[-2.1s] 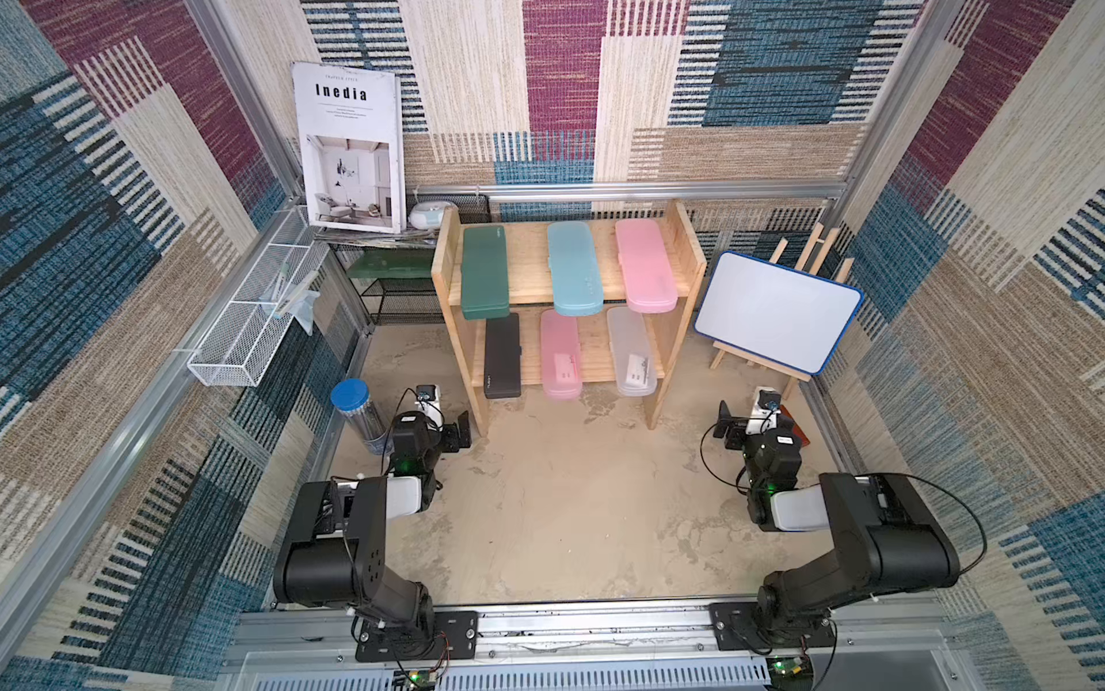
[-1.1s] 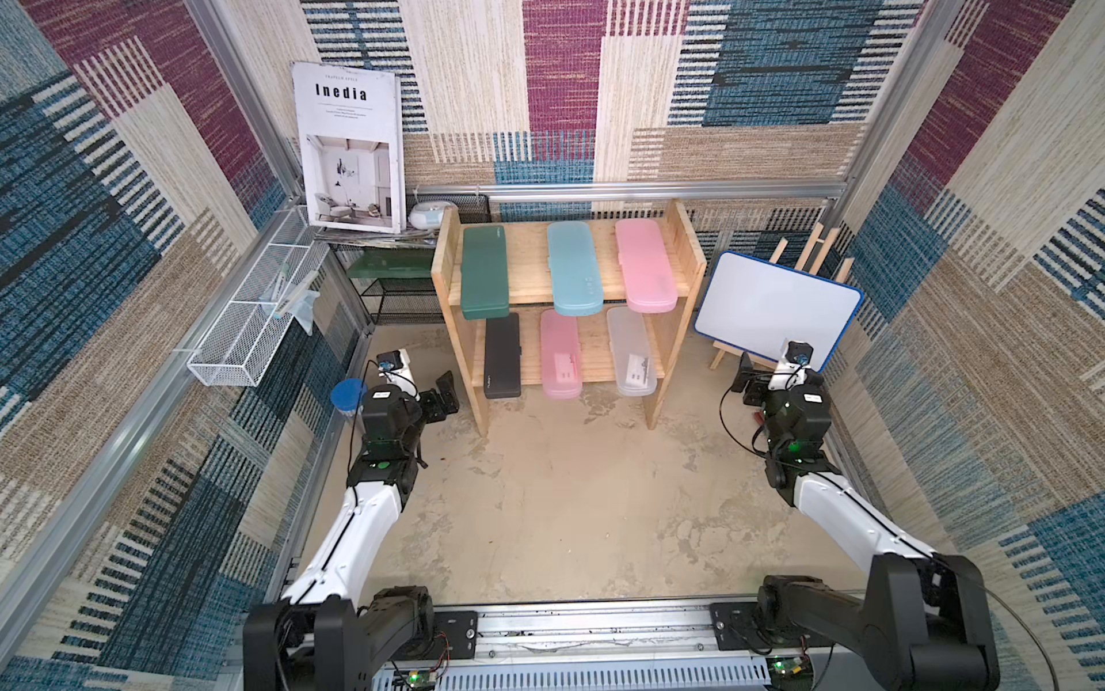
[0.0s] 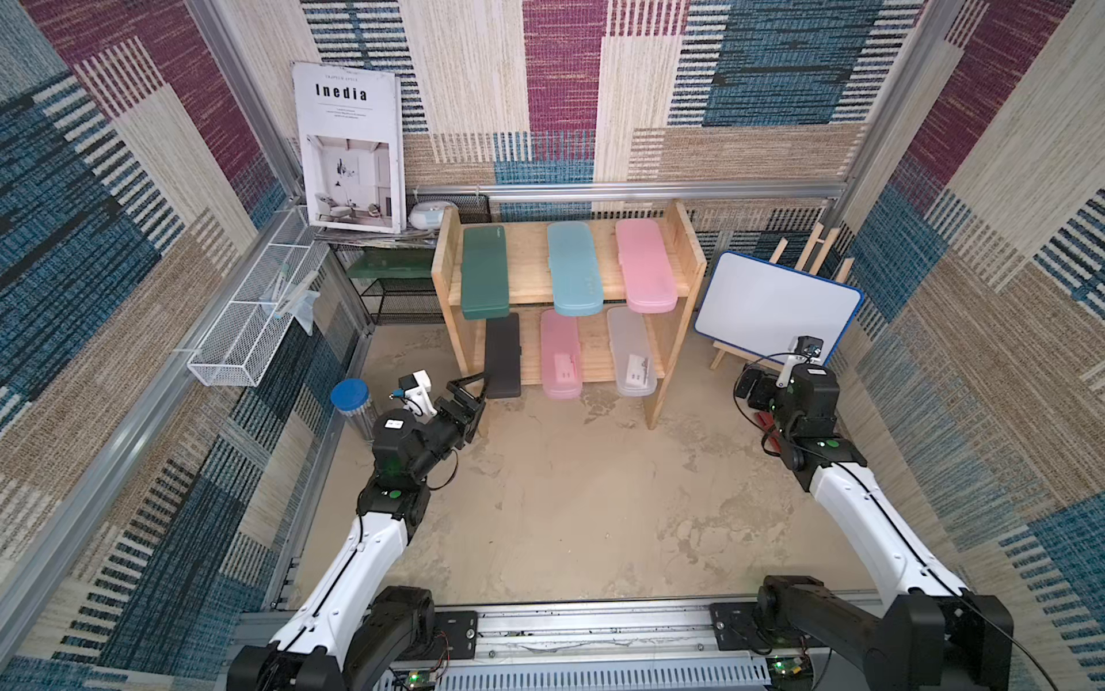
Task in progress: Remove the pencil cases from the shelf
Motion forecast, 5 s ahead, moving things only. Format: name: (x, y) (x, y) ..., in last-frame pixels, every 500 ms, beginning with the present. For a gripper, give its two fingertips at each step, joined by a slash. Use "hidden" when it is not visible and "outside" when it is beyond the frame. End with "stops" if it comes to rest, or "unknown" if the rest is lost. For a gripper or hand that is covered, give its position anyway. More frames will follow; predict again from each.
black pencil case: (502, 352) (498, 362) (493, 371) (491, 396) (493, 426) (495, 427) (492, 429) (517, 440) (588, 465) (659, 489) (680, 488)
robot's left gripper: (483, 401)/(490, 375) (499, 399)/(506, 376) (497, 388)/(499, 381) (484, 436)/(490, 432) (484, 469)/(494, 471) (482, 465)/(492, 468) (477, 468)/(488, 471) (474, 469)/(487, 472) (437, 456)/(472, 452) (442, 416)/(483, 409) (453, 411)/(494, 405)
robot's right gripper: (747, 365)/(795, 379) (749, 365)/(794, 377) (751, 365)/(788, 375) (726, 364)/(771, 370) (614, 414)/(640, 409) (521, 409)/(545, 401) (477, 421)/(504, 413) (471, 430)/(491, 425) (537, 475)/(564, 460) (641, 498)/(673, 497) (668, 479)/(700, 480)

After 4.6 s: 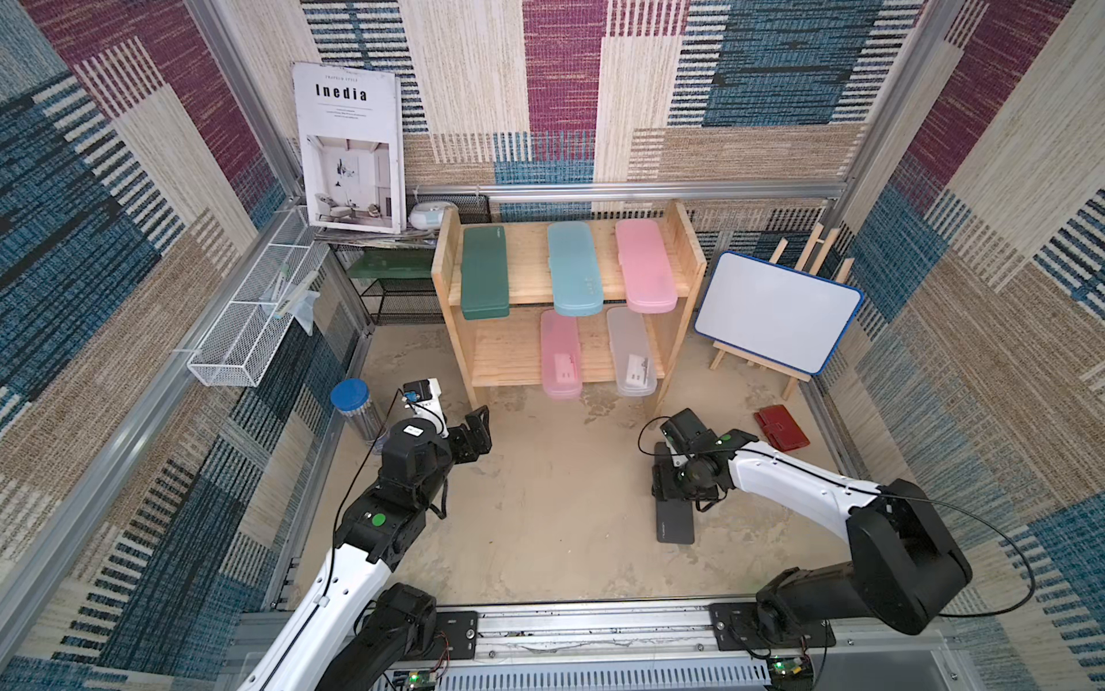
translucent pink pencil case: (561, 352) (561, 352) (561, 352) (561, 352) (561, 352) (561, 351) (551, 373) (526, 406) (509, 422) (505, 428) (552, 460)
robot's left gripper: (446, 416)/(486, 409) (455, 411)/(496, 405) (480, 418)/(516, 411) (522, 399)/(546, 386) (545, 392)/(562, 375) (557, 390)/(565, 381) (548, 408)/(553, 405) (517, 460)/(525, 461) (501, 474)/(509, 475) (497, 476)/(507, 478) (468, 464)/(507, 465)
robot's right gripper: (653, 493)/(686, 493) (670, 480)/(701, 482) (672, 456)/(716, 458) (684, 418)/(730, 420) (685, 413)/(731, 415) (685, 412)/(731, 414) (684, 404)/(729, 404) (590, 420)/(621, 408) (510, 411)/(539, 400) (485, 436)/(513, 424) (519, 461)/(546, 450)

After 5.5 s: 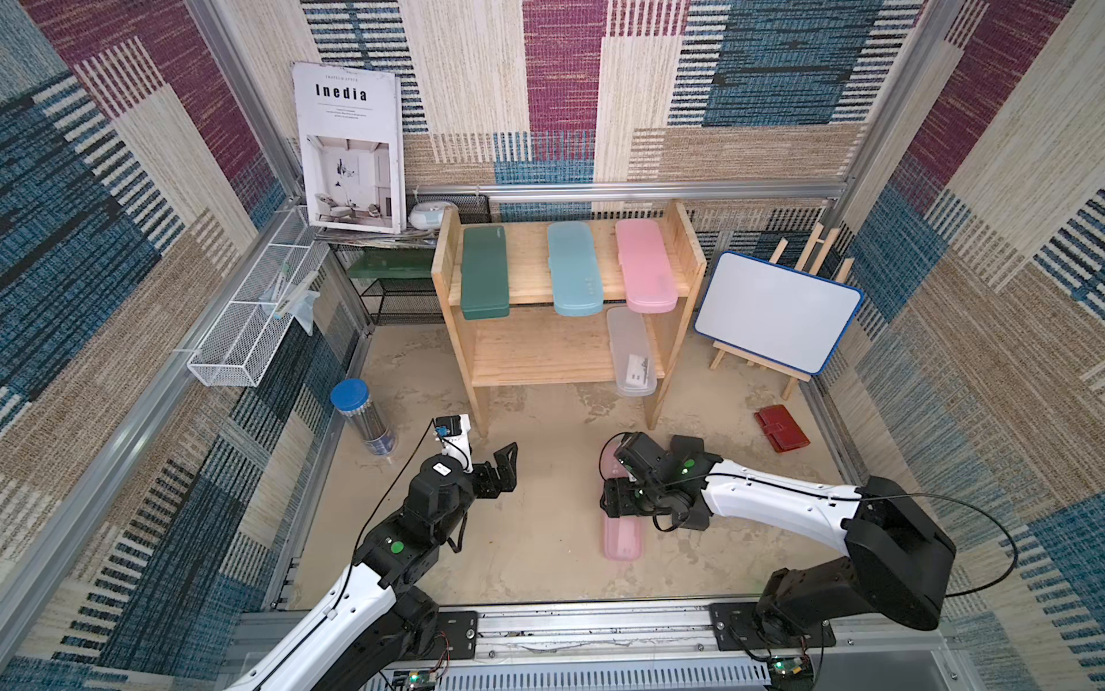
translucent pink pencil case: (622, 504) (628, 495) (634, 486) stops
clear pencil case: (632, 351) (632, 351) (632, 351) (632, 351) (632, 349) (631, 350) (619, 360) (579, 396) (560, 412) (553, 480) (552, 498)
robot's left gripper: (471, 447)/(515, 446) (476, 446)/(520, 444) (489, 427)/(533, 427) (575, 394)/(602, 389) (626, 390)/(649, 381) (635, 385)/(646, 379) (619, 400)/(626, 397) (569, 440)/(578, 440) (544, 453)/(555, 454) (539, 454)/(550, 455) (480, 464)/(519, 458)
robot's right gripper: (603, 504)/(636, 503) (618, 485)/(652, 485) (630, 473)/(674, 472) (669, 425)/(717, 431) (688, 412)/(737, 419) (690, 413)/(739, 420) (679, 416)/(726, 420) (610, 400)/(645, 398) (549, 400)/(582, 395) (530, 412)/(564, 407) (561, 459)/(597, 446)

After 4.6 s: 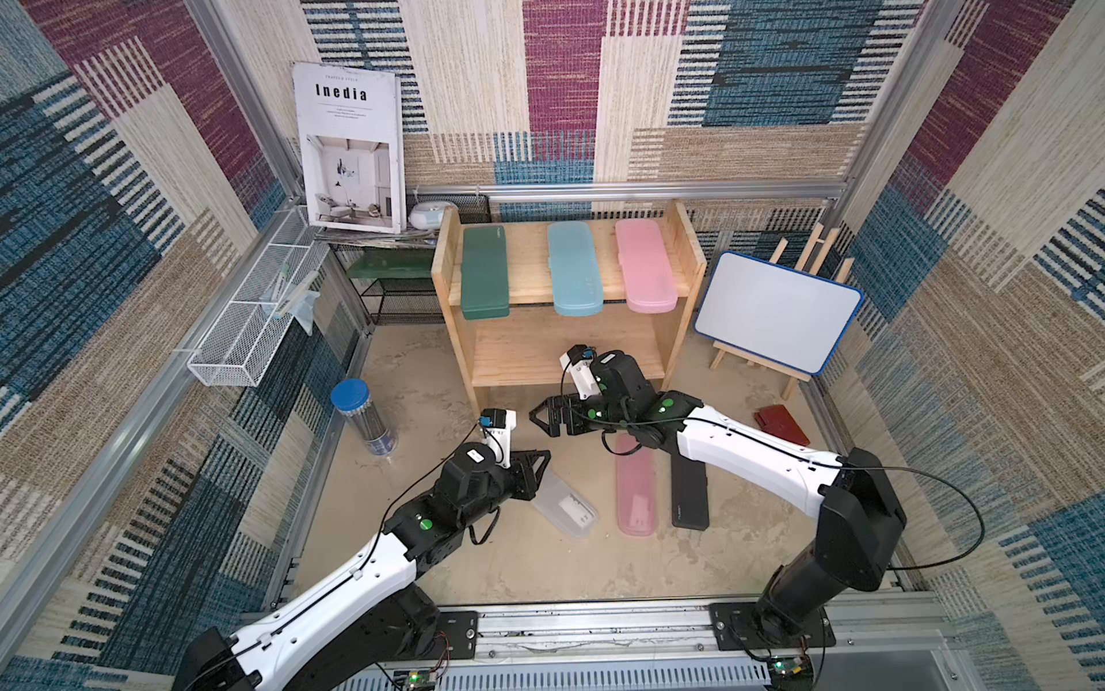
clear pencil case: (552, 496) (552, 499) (551, 502) (553, 502) (560, 497) (578, 494) stops
robot's left gripper: (537, 453)/(550, 454) (470, 471)/(511, 463) (449, 446)/(495, 434) (453, 448)/(496, 436) (452, 451)/(496, 439) (466, 446)/(507, 434) (475, 441)/(515, 429) (477, 429)/(517, 417) stops
robot's right gripper: (530, 416)/(565, 410) (564, 479)/(600, 463) (529, 505)/(563, 480) (526, 516)/(558, 489) (529, 509)/(558, 491) (560, 491)/(593, 489) (567, 472)/(612, 473) (656, 480)/(658, 480) (655, 486)/(657, 487) (646, 459)/(648, 459) (634, 470)/(636, 470)

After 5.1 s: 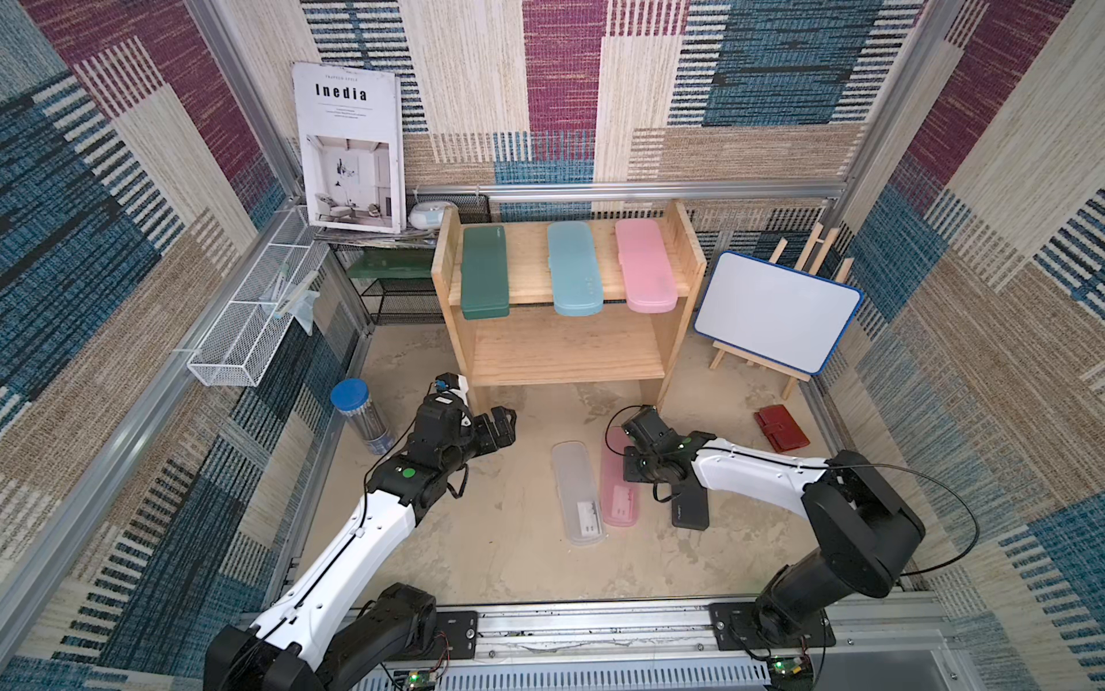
robot's left gripper: (474, 426)/(514, 414) (473, 425)/(514, 412) (458, 403)/(502, 396) (450, 379)/(496, 374) (444, 371)/(489, 364) (446, 367)/(487, 359) (458, 404)/(497, 394) (464, 411)/(505, 401) stops
robot's right gripper: (634, 469)/(636, 469) (634, 463)/(639, 463) (658, 411)/(702, 413) (674, 370)/(697, 369) (665, 364)/(687, 363) (663, 363)/(705, 357) (630, 462)/(668, 458) (598, 461)/(639, 463) (595, 471)/(637, 473) (611, 483)/(645, 482) (622, 492)/(665, 486)

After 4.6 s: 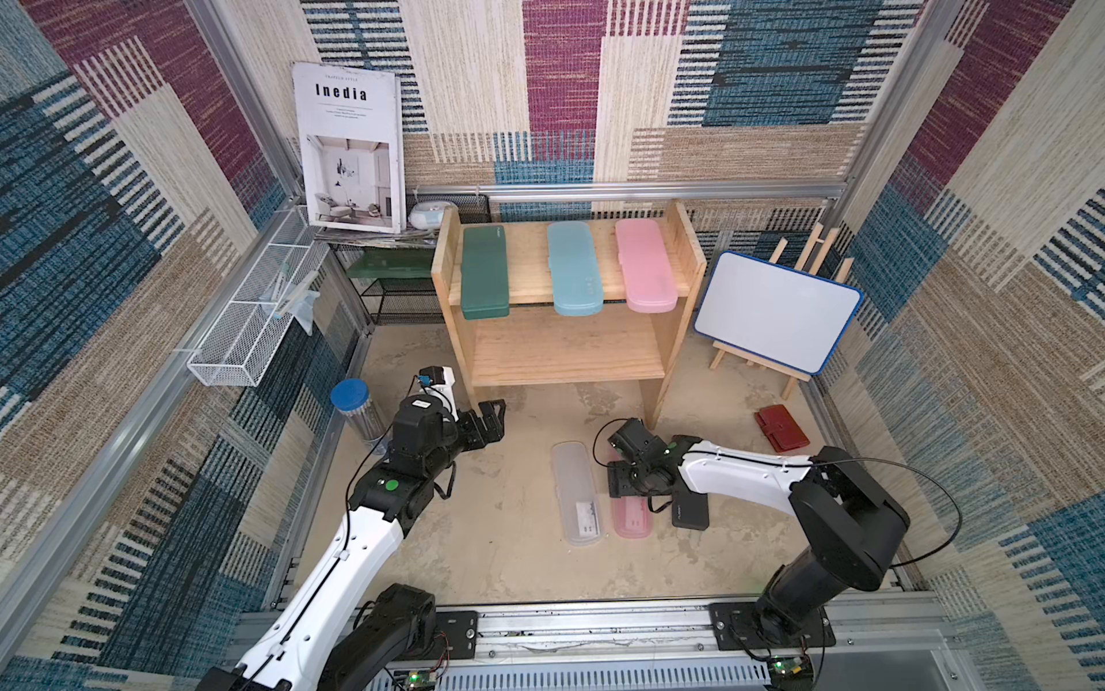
dark green pencil case: (485, 271) (485, 271) (485, 271) (485, 271) (485, 271) (484, 270) (486, 268) (477, 247) (475, 263) (489, 326) (473, 337)
robot's left gripper: (462, 413)/(504, 404) (469, 409)/(508, 399) (492, 371)/(518, 361) (489, 342)/(504, 330) (482, 321)/(498, 304) (470, 311)/(488, 295) (468, 306)/(479, 294) (468, 305)/(473, 300) (463, 322)/(470, 319) (463, 384)/(475, 389) (446, 398)/(461, 404)
robot's right gripper: (613, 485)/(648, 484) (623, 486)/(666, 480) (630, 427)/(676, 420) (640, 408)/(689, 400) (641, 394)/(690, 387) (637, 391)/(684, 383) (636, 390)/(684, 382) (636, 394)/(683, 386) (643, 389)/(691, 381) (565, 360)/(605, 337) (469, 341)/(504, 317)

